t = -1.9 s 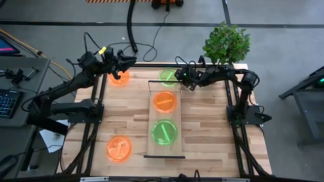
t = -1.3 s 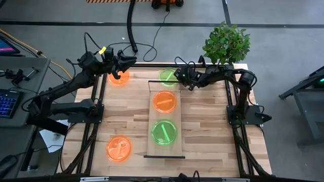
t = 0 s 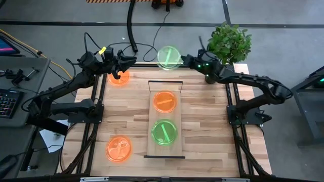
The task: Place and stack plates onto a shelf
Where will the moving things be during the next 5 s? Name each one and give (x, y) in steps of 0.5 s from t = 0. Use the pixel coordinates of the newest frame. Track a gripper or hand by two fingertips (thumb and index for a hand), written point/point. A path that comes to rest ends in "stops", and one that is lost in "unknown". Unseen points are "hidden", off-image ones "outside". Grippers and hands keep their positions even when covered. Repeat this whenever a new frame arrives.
translucent green plate: (169, 58) (159, 106) (163, 126) (164, 131) (164, 133) stops
robot's left gripper: (137, 58)/(136, 60) (138, 61)/(137, 64) (142, 72)/(141, 74) (144, 81)/(143, 83) (144, 80)/(143, 83) (144, 80)/(143, 83) (132, 66)/(135, 68) (123, 82)/(126, 84) (122, 82)/(126, 86) (120, 82)/(124, 86) (121, 84)/(121, 84)
robot's right gripper: (181, 57)/(181, 57) (170, 96)/(170, 96) (173, 120)/(173, 120) (173, 121)/(173, 121) (170, 125)/(173, 122) (176, 112)/(180, 107) (179, 109)/(185, 105) (180, 106)/(185, 103) stops

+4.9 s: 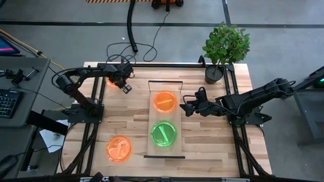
translucent orange plate: (116, 77) (119, 70) (145, 81) (157, 88) (161, 93) (164, 98) (166, 100) stops
robot's left gripper: (121, 85)/(121, 85) (121, 79)/(121, 79) (135, 76)/(135, 76) (158, 114)/(158, 114) (163, 113)/(163, 113) (164, 106)/(164, 106) (163, 109)/(163, 109) (163, 110)/(162, 115) (173, 105)/(173, 105) (165, 100)/(165, 100) (165, 107)/(165, 107)
robot's right gripper: (180, 105)/(186, 103) (180, 105)/(186, 103) (188, 94)/(193, 91) (192, 93)/(197, 90) stops

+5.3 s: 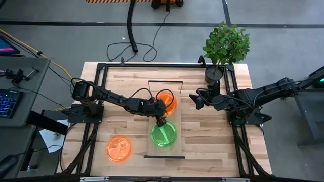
translucent orange plate: (119, 149) (119, 149) (119, 149) (119, 149) (119, 149) (124, 144) (129, 139) (134, 133) (153, 109) (162, 105) (166, 106)
robot's left gripper: (165, 112)/(165, 112) (166, 117)/(166, 117) (151, 116)/(151, 116) (131, 131)/(131, 134) (131, 137)/(127, 143) (129, 139)/(127, 143) (131, 135)/(131, 135) (131, 120)/(131, 120) (140, 100)/(140, 100) (151, 105)/(151, 105) (154, 102)/(154, 102)
robot's right gripper: (190, 95)/(196, 92) (190, 95)/(196, 92) (190, 102)/(195, 99) (190, 102)/(196, 99) (191, 101)/(197, 98) stops

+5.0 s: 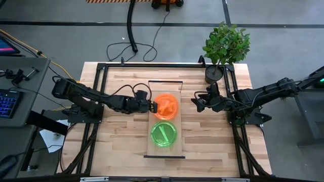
robot's left gripper: (154, 102)/(154, 102) (154, 101)/(154, 101) (152, 100)/(155, 101) (155, 92)/(158, 95) (144, 94)/(144, 95) (137, 97)/(137, 97) (130, 99)/(130, 99) (128, 99)/(128, 99) stops
robot's right gripper: (192, 99)/(198, 96) (190, 101)/(196, 98) (190, 101)/(196, 98) (186, 102)/(190, 98) (191, 97)/(193, 93) (197, 95)/(197, 94) (199, 95)/(199, 95) (202, 95)/(202, 95) (202, 95)/(202, 95) (201, 103)/(201, 103) (209, 103)/(209, 103)

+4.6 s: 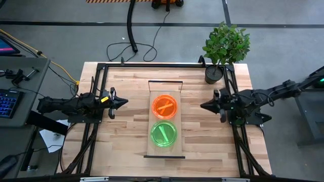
human hand: outside outside outside outside outside outside outside (2, 151)/(9, 153) (0, 172)/(4, 169) (0, 172)/(9, 167) (0, 165)/(8, 161)
robot's right gripper: (201, 105)/(201, 105) (210, 104)/(210, 104) (208, 107)/(208, 107) (204, 108)/(204, 108) stops

